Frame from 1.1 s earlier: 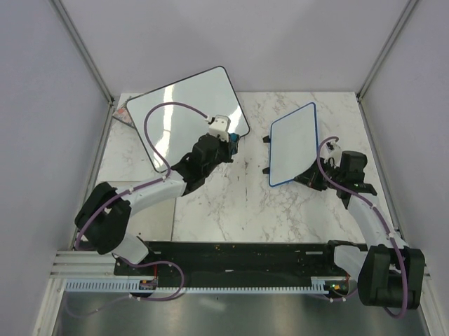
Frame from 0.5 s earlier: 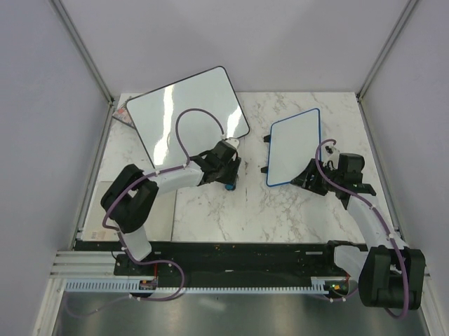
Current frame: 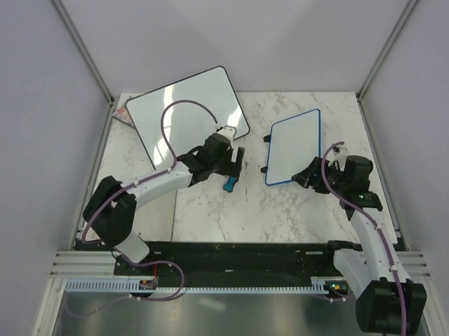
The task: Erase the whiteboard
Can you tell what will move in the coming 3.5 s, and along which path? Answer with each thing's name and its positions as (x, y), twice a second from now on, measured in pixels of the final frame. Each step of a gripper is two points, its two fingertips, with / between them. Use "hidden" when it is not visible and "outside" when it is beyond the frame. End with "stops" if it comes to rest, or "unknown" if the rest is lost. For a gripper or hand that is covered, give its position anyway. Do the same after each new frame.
robot's left gripper: (219, 162)/(240, 168) (235, 168)/(244, 170) (250, 163)/(250, 163) (262, 161)/(262, 161) (263, 165)/(263, 165) (271, 173)/(271, 173) (277, 180)/(277, 180) (263, 179)/(272, 181)
robot's right gripper: (293, 177)/(307, 180) (293, 180)/(309, 185) (304, 185)/(307, 186) (305, 186)/(305, 186) (306, 180)/(306, 180) stops

